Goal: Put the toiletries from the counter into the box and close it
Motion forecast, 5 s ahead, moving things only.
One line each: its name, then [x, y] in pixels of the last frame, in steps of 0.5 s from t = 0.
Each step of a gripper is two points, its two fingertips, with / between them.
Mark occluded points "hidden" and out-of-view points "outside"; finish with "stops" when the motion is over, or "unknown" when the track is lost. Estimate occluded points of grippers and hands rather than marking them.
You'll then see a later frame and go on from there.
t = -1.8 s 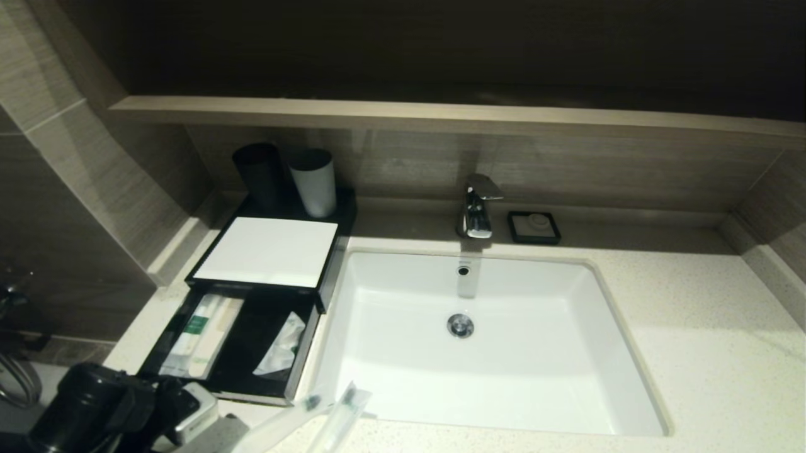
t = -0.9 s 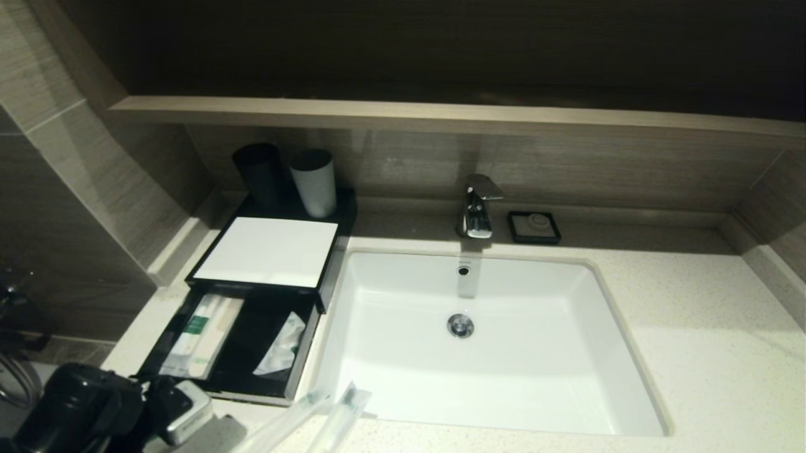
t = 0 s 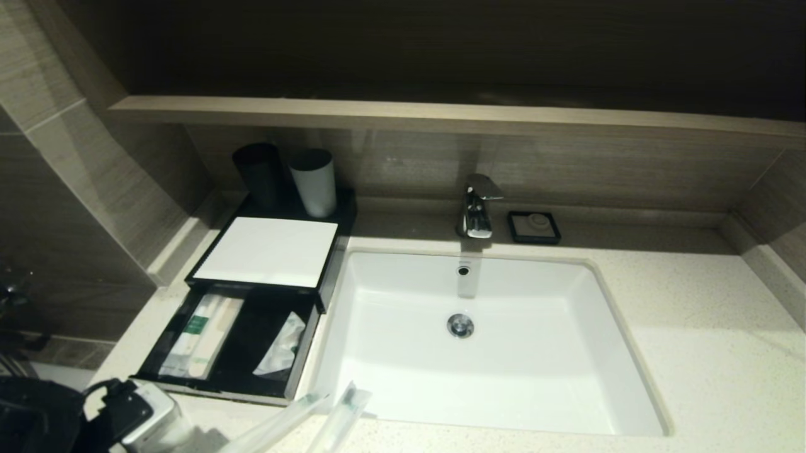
translucent wrapped toiletry packet: [258, 435] [241, 420] [223, 404] [212, 388] [212, 371] [212, 354] [219, 338] [227, 332] [234, 331] [240, 330] [243, 333]
robot's left gripper: outside outside outside [136, 436]/[138, 437] [139, 418]/[141, 419] [157, 397]/[160, 397] [188, 366]/[190, 366] [209, 345]/[211, 345] [223, 341]/[224, 341] [227, 341]/[229, 341] [203, 338]/[243, 338]

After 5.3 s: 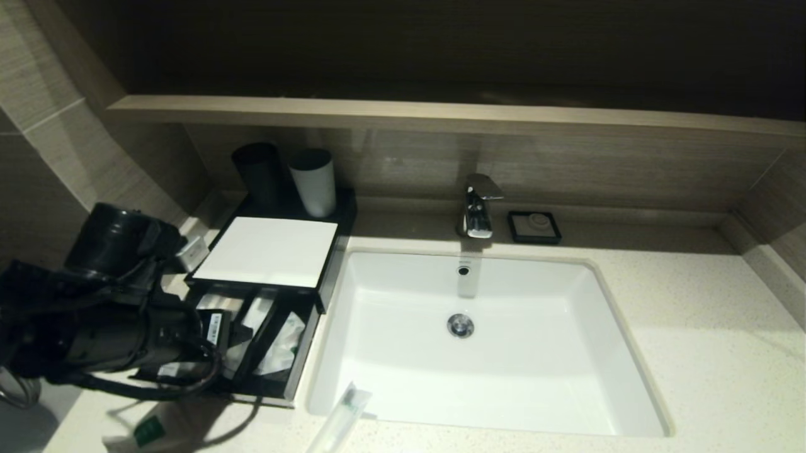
robot's left gripper: [192, 335]/[247, 337] [191, 352]/[250, 364] [202, 446]/[203, 447] outside outside outside outside outside outside outside [300, 450]/[301, 452]

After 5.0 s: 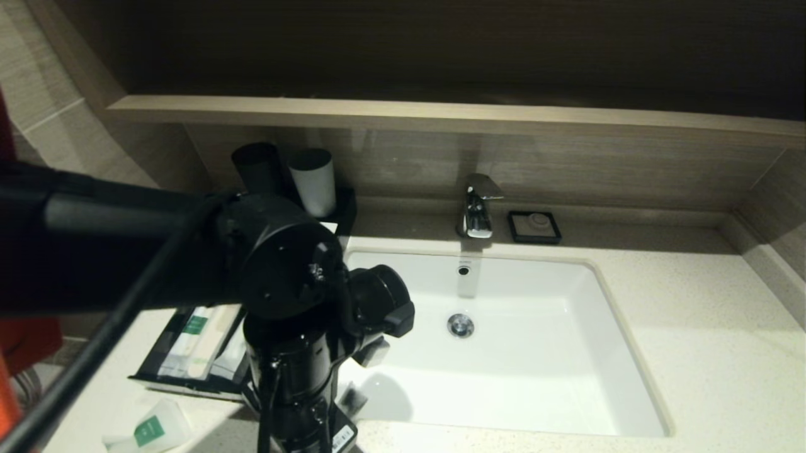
robot's left gripper: [300, 450]/[301, 452] [307, 449]/[308, 451] [309, 440]/[311, 443] [297, 423]/outside [291, 418]/outside [288, 418]/outside [293, 423]/outside stops

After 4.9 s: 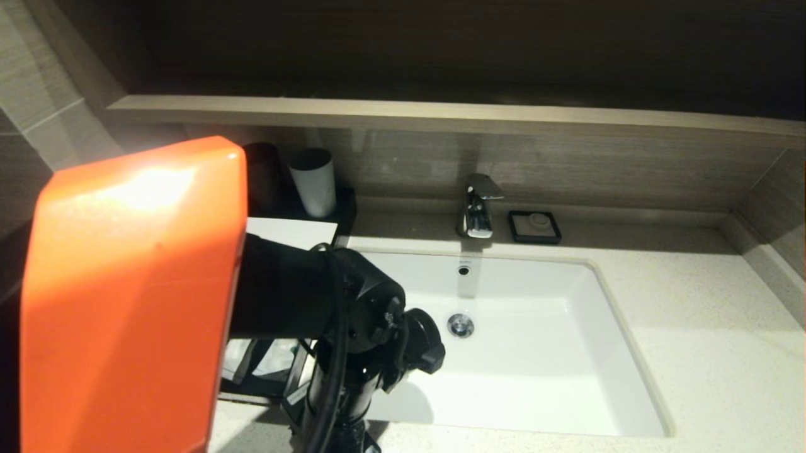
wrapped toothbrush with green label: hidden hidden hidden hidden [340, 442] [332, 434] [298, 416] [248, 402] [207, 397] [178, 393] [178, 391]
robot's left gripper: [295, 426]/outside [294, 423]/outside [297, 432]/outside outside [315, 452]/outside [313, 440]/[316, 444] [295, 427]/[298, 430] [240, 405]/[244, 408] [192, 397]/[197, 399] [169, 400]/[174, 401] [180, 401]/[185, 402]

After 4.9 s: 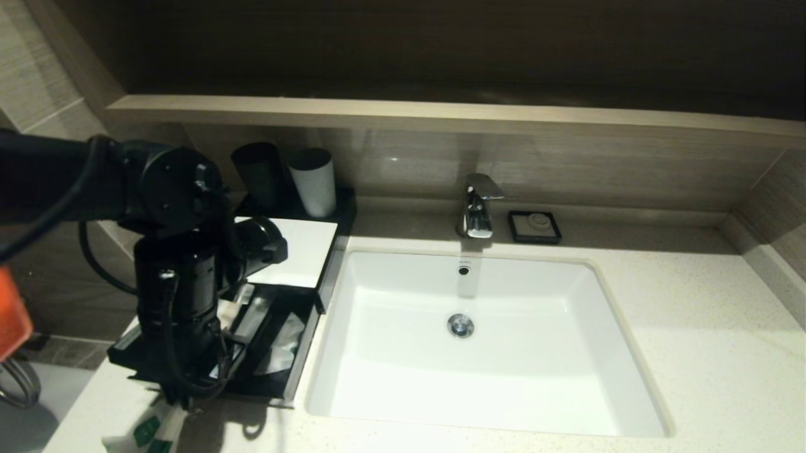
wrapped toothbrush with green label: [174, 391] [201, 389] [209, 380] [217, 375] [221, 369] [224, 361] [228, 355] [229, 352] [223, 361] stops
robot's left gripper: [177, 402]/[182, 403] [198, 391]/[202, 393] [206, 377]/[210, 378] [218, 365]/[222, 366] [222, 356]/[226, 357] [227, 345]/[231, 346] [234, 333]/[238, 334] [233, 331]/[238, 332] [207, 325]/[253, 333] [178, 314]/[248, 323] [132, 359]/[183, 365]

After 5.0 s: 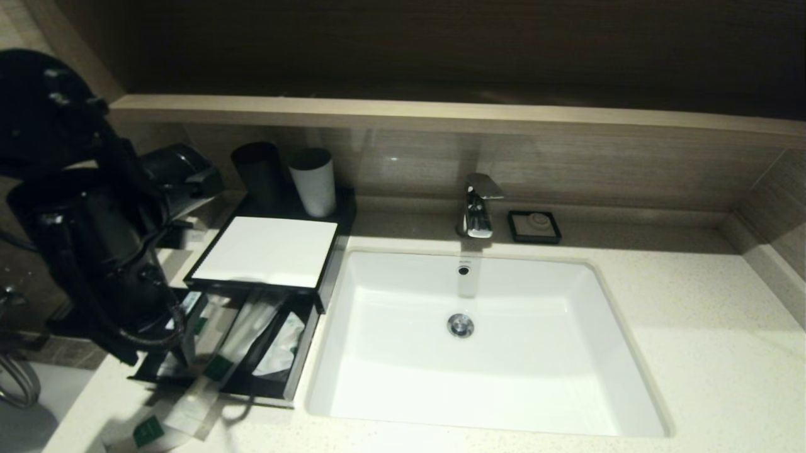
wrapped toothbrush with green label: [223, 361] [223, 361] [223, 361] [223, 361] [223, 361] [223, 361] [224, 360] [230, 352] [238, 342] [243, 335] [246, 332]
robot's left gripper: [132, 359]/[183, 365] outside outside outside outside outside [179, 446]/[181, 446] [192, 423]/[194, 423] [201, 408]/[203, 408] [208, 396]/[210, 396] [207, 394]/[209, 394]

